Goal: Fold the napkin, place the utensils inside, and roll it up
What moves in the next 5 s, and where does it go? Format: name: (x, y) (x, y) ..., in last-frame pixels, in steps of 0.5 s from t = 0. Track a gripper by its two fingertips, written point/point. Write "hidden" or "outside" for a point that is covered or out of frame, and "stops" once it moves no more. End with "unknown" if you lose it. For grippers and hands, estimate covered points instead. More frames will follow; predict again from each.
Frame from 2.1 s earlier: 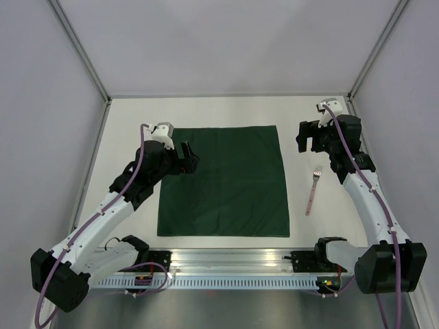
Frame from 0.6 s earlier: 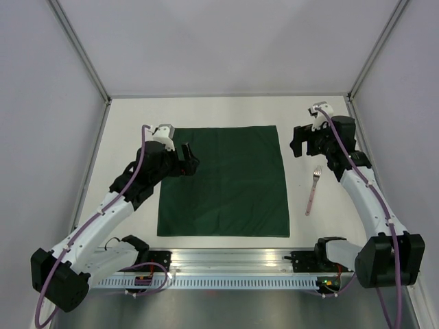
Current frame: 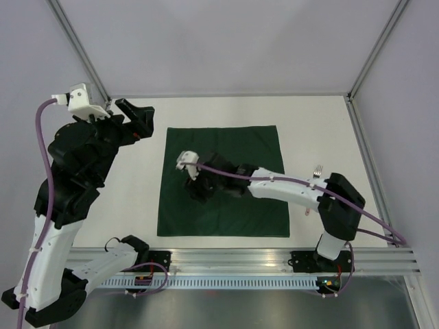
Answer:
dark green napkin: (224, 182) (224, 182) (224, 182) (221, 184) (218, 186) (215, 189) (219, 186) (226, 182) (233, 178) (235, 176) (237, 174)
robot's left gripper: (126, 114)/(153, 107) (114, 131)/(141, 122) (114, 132)/(142, 125) (114, 134)/(141, 127) (114, 134)/(141, 126) (115, 134)/(142, 126) (117, 132)/(144, 124) (128, 132)/(155, 125) (131, 132)/(158, 125) (133, 131)/(160, 125) (136, 132)/(162, 126)
robot's right gripper: (192, 195)/(199, 182) (162, 232)/(165, 222) (161, 235)/(164, 225) (160, 230)/(161, 228) (161, 228)/(161, 228) (150, 224)/(150, 223) (173, 187)/(173, 187) (202, 166)/(202, 166) (223, 155)/(223, 155) (236, 147)/(236, 147) (245, 141)/(245, 141)

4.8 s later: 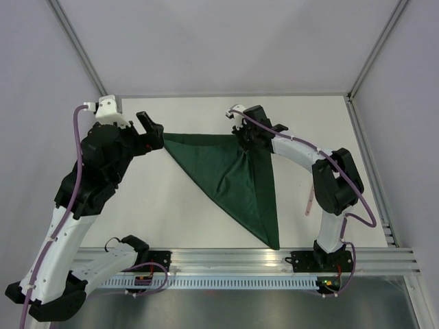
robot's left gripper: (135, 132)/(161, 126) (136, 130)/(163, 125) (139, 130)/(165, 124) (139, 130)/(165, 124) (141, 130)/(167, 125) (142, 129)/(168, 124) (146, 132)/(171, 128) (152, 137)/(177, 134) (156, 138)/(180, 136) stops
robot's right gripper: (242, 143)/(242, 143) (250, 139)/(250, 139) (255, 137)/(255, 137) (257, 135)/(257, 135) (260, 134)/(260, 134) (261, 134)/(261, 134) (261, 137)/(274, 131) (306, 166)/(320, 161) (310, 191)/(322, 186) (308, 196)/(318, 192) (308, 191)/(313, 188)

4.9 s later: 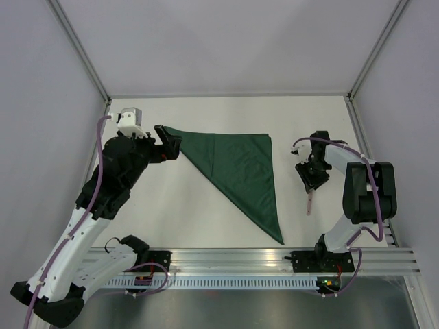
pink-handled fork: (311, 190) (310, 181) (308, 173) (296, 162) (247, 160) (224, 172) (217, 179) stops
robot's left gripper: (156, 138)/(180, 136) (159, 139)/(182, 137) (160, 138)/(184, 136) (162, 136)/(185, 134) (162, 128)/(186, 126) (157, 130)/(181, 127) stops
robot's right gripper: (308, 191)/(314, 189) (307, 178)/(310, 177) (307, 171)/(308, 171) (301, 166)/(302, 165) (247, 158)/(248, 157) (223, 172)/(223, 171) (216, 180)/(216, 179) (214, 176)/(215, 176) stops

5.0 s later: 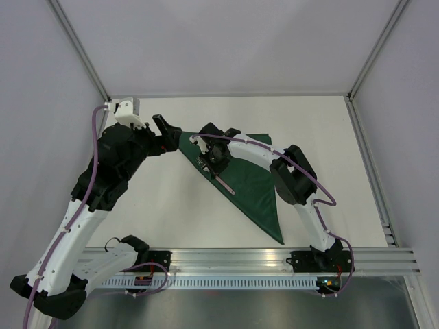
dark green napkin: (239, 171) (239, 171) (239, 171) (239, 171) (239, 171) (239, 171) (239, 171) (239, 171) (238, 170) (235, 163) (232, 160)
robot's left gripper: (156, 132)/(180, 129) (164, 135)/(187, 134) (220, 169)/(238, 182) (255, 209)/(266, 233) (268, 229)/(273, 252) (277, 235)/(279, 249) (276, 234)/(278, 245) (278, 236)/(279, 241) (279, 230)/(279, 230) (256, 176)/(256, 176) (221, 161)/(221, 161)
robot's right gripper: (214, 176)/(216, 174) (217, 163)/(222, 159) (291, 125)/(299, 124) (298, 136)/(307, 135) (299, 135)/(307, 135) (299, 137)/(306, 136) stops

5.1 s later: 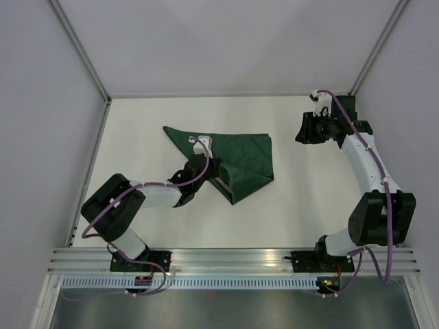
robot's left gripper: (219, 161)/(219, 161) (211, 160)/(211, 160) (206, 161)/(206, 161) (200, 162)/(205, 162) (182, 151)/(192, 148) (161, 144)/(169, 137) (167, 139)/(173, 133) (170, 135)/(171, 135) (178, 132)/(178, 132) (205, 135)/(205, 135) (230, 157)/(230, 157)
robot's right gripper: (297, 138)/(303, 137) (296, 139)/(303, 138) (296, 139)/(302, 139) (294, 141)/(301, 140) (293, 141)/(299, 141) (292, 142)/(298, 141) (288, 143)/(294, 142) (287, 143)/(292, 142) (283, 145)/(288, 144) (278, 148)/(283, 146) (276, 149)/(281, 147)

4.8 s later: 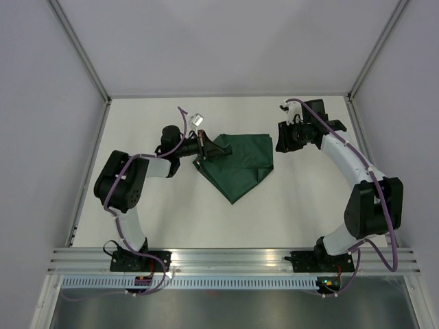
robot's left gripper: (226, 151)/(226, 151) (234, 173)/(234, 173) (231, 184)/(232, 185) (232, 182)/(235, 185) (212, 126)/(213, 126) (208, 147)/(208, 147) (207, 155)/(207, 155) (205, 165)/(205, 165) (203, 176)/(203, 176) (193, 157)/(198, 155) (192, 138)/(198, 137)
robot's right gripper: (277, 149)/(281, 147) (274, 150)/(279, 149) (271, 153)/(276, 151) (269, 155)/(274, 153) (271, 174)/(274, 173) (271, 181)/(273, 181) (266, 172)/(267, 171) (262, 158)/(263, 158) (259, 151)/(262, 151) (270, 148)/(277, 146) (267, 149)/(273, 142)

